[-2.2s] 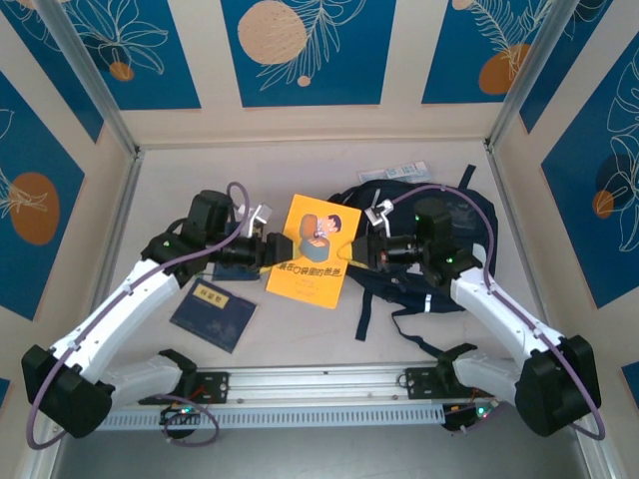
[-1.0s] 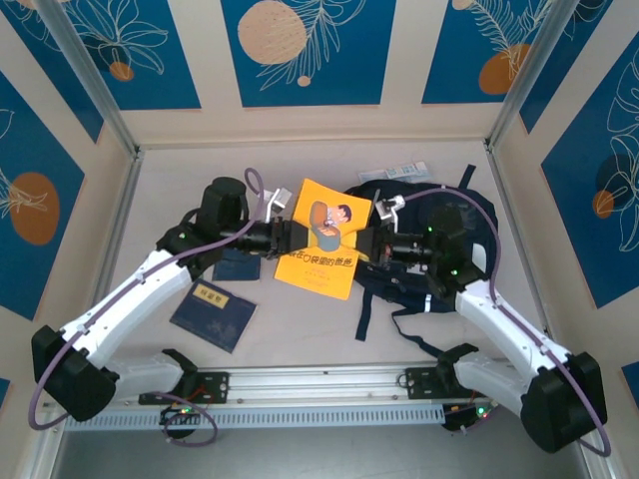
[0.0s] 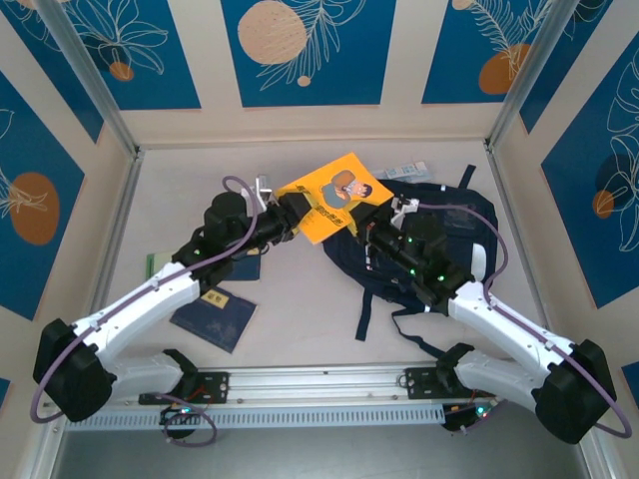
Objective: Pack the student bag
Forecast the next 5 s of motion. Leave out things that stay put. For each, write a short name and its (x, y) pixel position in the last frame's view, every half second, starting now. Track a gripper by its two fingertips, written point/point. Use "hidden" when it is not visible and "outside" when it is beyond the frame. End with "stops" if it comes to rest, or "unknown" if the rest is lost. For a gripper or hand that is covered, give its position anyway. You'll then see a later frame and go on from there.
yellow picture book: (333, 198) (330, 203) (302, 217) (274, 231) (263, 237) (269, 239) (293, 239) (321, 235) stops
navy backpack: (411, 245) (411, 245) (411, 245) (411, 245) (410, 246) (401, 247) (386, 247) stops
robot's left gripper: (310, 213)/(316, 203) (308, 212)/(310, 210) (262, 230)/(266, 228) (255, 238)/(259, 237) (244, 236)/(249, 235) (247, 239)/(251, 238) (273, 237)/(277, 236) (306, 235)/(309, 234) (311, 236)/(314, 234) (311, 240)/(314, 238) (307, 244)/(310, 242)
robot's right gripper: (346, 207)/(346, 210) (352, 209)/(354, 223) (366, 227)/(377, 241) (350, 223)/(378, 230) (355, 226)/(367, 227) (356, 229)/(356, 229) (353, 223)/(354, 223) (349, 219)/(367, 224) (334, 223)/(352, 225) (335, 218)/(336, 218) (362, 199)/(363, 199)

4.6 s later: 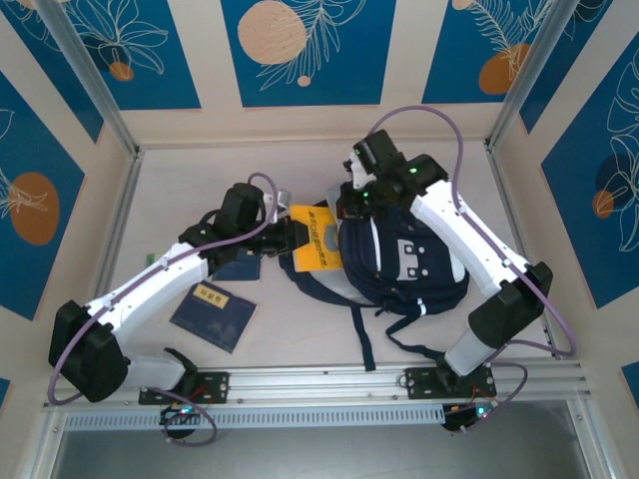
yellow picture book: (326, 237) (323, 239) (343, 233) (363, 226) (380, 222) (389, 222) hidden hidden hidden hidden hidden
large navy book with yellow label: (214, 314) (214, 314) (214, 314) (214, 314) (214, 314) (214, 314) (214, 314) (214, 314) (228, 314) (263, 313) (277, 312)
small blue book with yellow label: (239, 250) (239, 250) (239, 250) (239, 250) (239, 250) (239, 250) (239, 250) (239, 250) (243, 247) (253, 238) (258, 235)
robot's left gripper: (310, 240)/(313, 238) (304, 239)/(307, 238) (318, 223)/(320, 221) (344, 232)/(346, 229) (387, 234)/(390, 231) (363, 239)/(378, 231) (276, 249)/(296, 240) (220, 295)/(238, 282) (239, 300)/(249, 294) (283, 300)/(292, 297) (250, 317)/(250, 317)
robot's right gripper: (340, 214)/(341, 214) (366, 198)/(367, 198) (365, 198)/(366, 198) (364, 188)/(365, 188) (359, 190)/(359, 190) (383, 191)/(383, 192) (372, 207)/(381, 214) (348, 233)/(367, 236) (345, 255)/(362, 258) (321, 275)/(336, 276) (284, 289)/(301, 284)

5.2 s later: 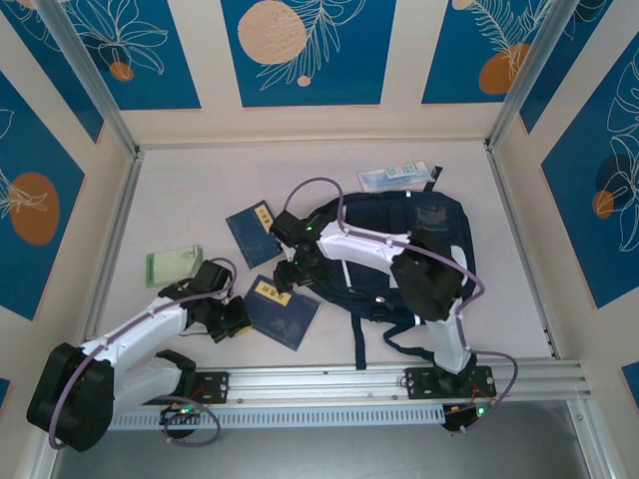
large navy book with yellow label: (278, 312) (279, 311) (281, 314) (283, 316) (284, 310) (284, 301) (292, 285) (292, 256) (314, 240) (336, 231) (344, 237)
robot's left gripper: (248, 327)/(248, 327) (252, 330)/(252, 330) (252, 329)/(252, 329) (249, 326)/(250, 325) (239, 320)/(260, 305) (261, 304)/(267, 295) (268, 277)/(268, 277) (265, 241)/(266, 241) (301, 215)/(301, 215) (317, 208)/(317, 207) (325, 215)/(325, 215)
robot's right gripper: (285, 288)/(303, 282) (282, 296)/(296, 291) (284, 296)/(292, 295) (289, 302)/(291, 302) (292, 293)/(294, 293) (290, 284)/(292, 285) (300, 272)/(313, 281) (312, 238)/(335, 252) (327, 236)/(336, 248) (346, 239)/(344, 249) (358, 237)/(356, 239)

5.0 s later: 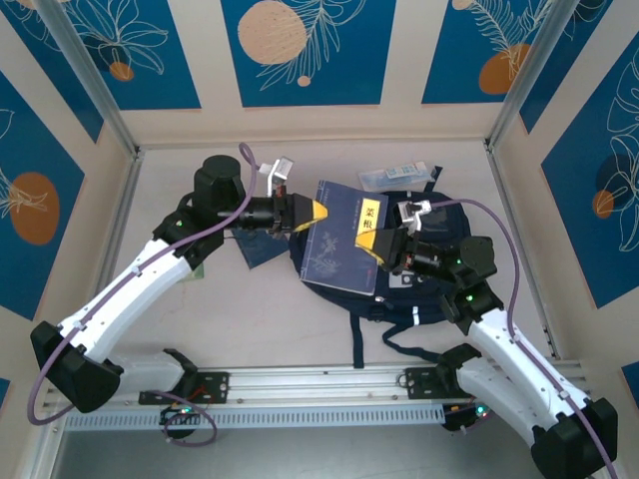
large navy book with yellow label: (344, 237) (344, 245) (370, 226) (382, 205) (383, 203) (378, 208) (308, 220) (254, 231) (248, 235) (247, 238) (272, 247)
robot's left gripper: (325, 215)/(325, 215) (328, 222)/(328, 222) (319, 217)/(330, 203) (344, 212)/(353, 196) (357, 204)/(359, 200) (357, 208)/(358, 207) (279, 207)/(281, 205) (244, 229)/(246, 227) (231, 231)/(233, 229) (231, 237)/(233, 235) (244, 247)/(246, 245)
robot's right gripper: (358, 237)/(357, 239) (365, 235)/(364, 236) (395, 219)/(394, 220) (405, 201)/(404, 203) (404, 204)/(403, 206) (398, 208)/(397, 210) (400, 239)/(404, 253) (323, 244)/(356, 248) (321, 254)/(350, 250) (335, 252)/(335, 252) (350, 249)/(351, 249)

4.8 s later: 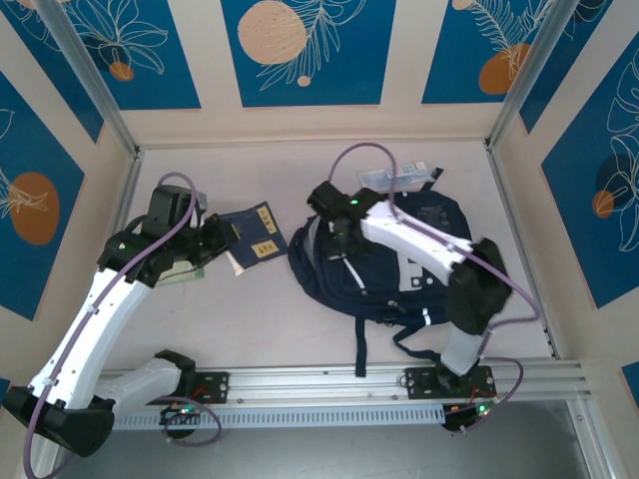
navy backpack: (384, 258) (381, 260) (379, 263) (379, 263) (379, 263) (380, 261) (380, 257) (382, 255) (386, 253) (395, 254) (413, 255)
large navy book with yellow label: (249, 239) (308, 257) (343, 245) (346, 245) (348, 246) (348, 248) (349, 250) (372, 246) (402, 239) hidden hidden
robot's left gripper: (232, 238)/(234, 237) (285, 253)/(288, 252) (327, 243)/(329, 242) (332, 242)/(333, 241) (333, 242)/(335, 241) (332, 244)/(334, 243) (326, 250)/(327, 250) (349, 244)/(351, 243) (370, 249)/(387, 241) (279, 236)/(300, 228) (242, 245)/(265, 238)
robot's right gripper: (341, 252)/(342, 252) (359, 252)/(360, 252) (360, 251)/(372, 247) (350, 241)/(363, 241) (338, 247)/(351, 250) (343, 258)/(344, 258) (381, 229)/(381, 229) (378, 226)/(378, 227) (382, 218)/(382, 218) (384, 225)/(385, 225) (397, 215)/(411, 216)

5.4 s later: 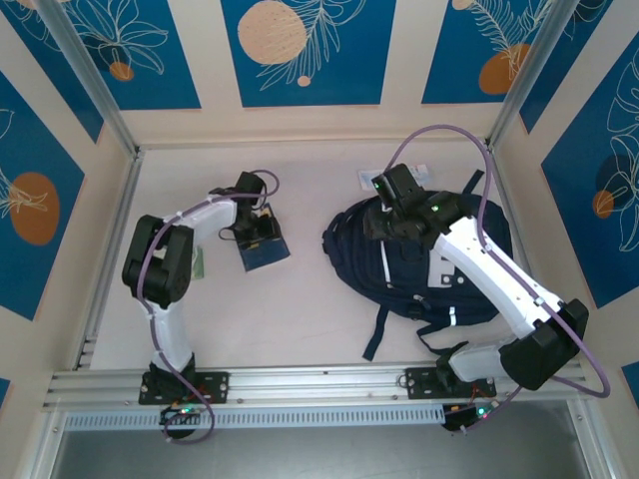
small blue book with yellow label: (259, 237) (283, 283) (288, 292) (288, 292) (289, 290) (290, 286) (291, 283) (296, 264) (299, 246) (305, 237) (312, 228)
robot's left gripper: (259, 245)/(277, 240) (285, 293)/(301, 291) (257, 287)/(275, 281) (263, 294)/(277, 288) (266, 294)/(278, 288) (268, 295)/(280, 289) (260, 291)/(279, 283) (276, 271)/(291, 258) (293, 247)/(294, 246) (302, 238)/(303, 236) (306, 232)/(309, 224)
robot's right gripper: (373, 225)/(390, 223) (341, 239)/(355, 238) (314, 276)/(330, 276) (308, 287)/(324, 290) (298, 283)/(312, 288) (298, 280)/(305, 284) (302, 276)/(304, 277) (310, 247)/(312, 249) (318, 237)/(324, 243) (327, 223)/(344, 245) (332, 216)/(332, 217)

